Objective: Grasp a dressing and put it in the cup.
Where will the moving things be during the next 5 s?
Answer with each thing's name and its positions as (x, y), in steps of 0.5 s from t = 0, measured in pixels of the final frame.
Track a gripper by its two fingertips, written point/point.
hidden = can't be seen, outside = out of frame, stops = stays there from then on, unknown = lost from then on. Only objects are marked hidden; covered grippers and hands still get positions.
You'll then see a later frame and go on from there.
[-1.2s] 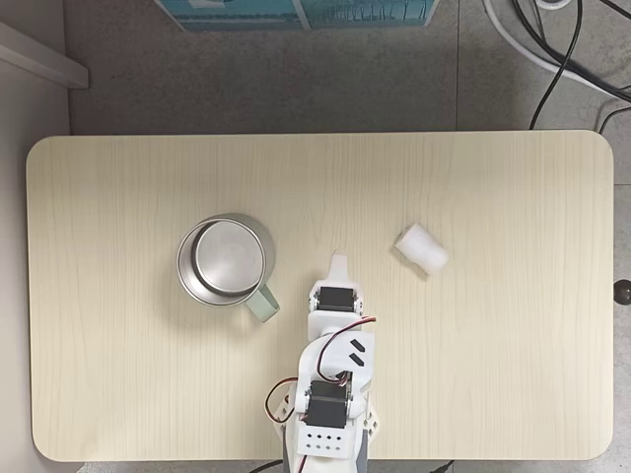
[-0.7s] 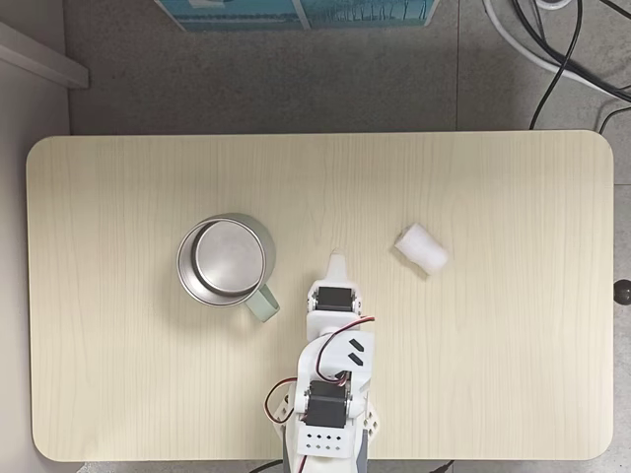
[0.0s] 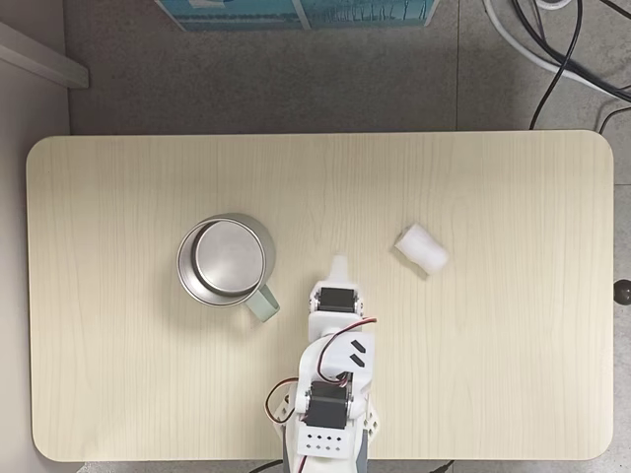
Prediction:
white gauze dressing roll: (422, 249) (422, 249) (422, 249) (422, 249) (421, 250) (420, 251) hidden (345, 250) (242, 253) (212, 252) (221, 263)
white robot gripper: (340, 256)/(339, 253) (360, 253)/(358, 250) (409, 237)/(399, 249) (438, 225)/(419, 255) (431, 234)/(414, 262) (428, 242)/(415, 263) (421, 240)/(410, 259) (349, 238)/(345, 254) (238, 239)/(245, 256) (194, 236)/(211, 255) (182, 236)/(212, 260)

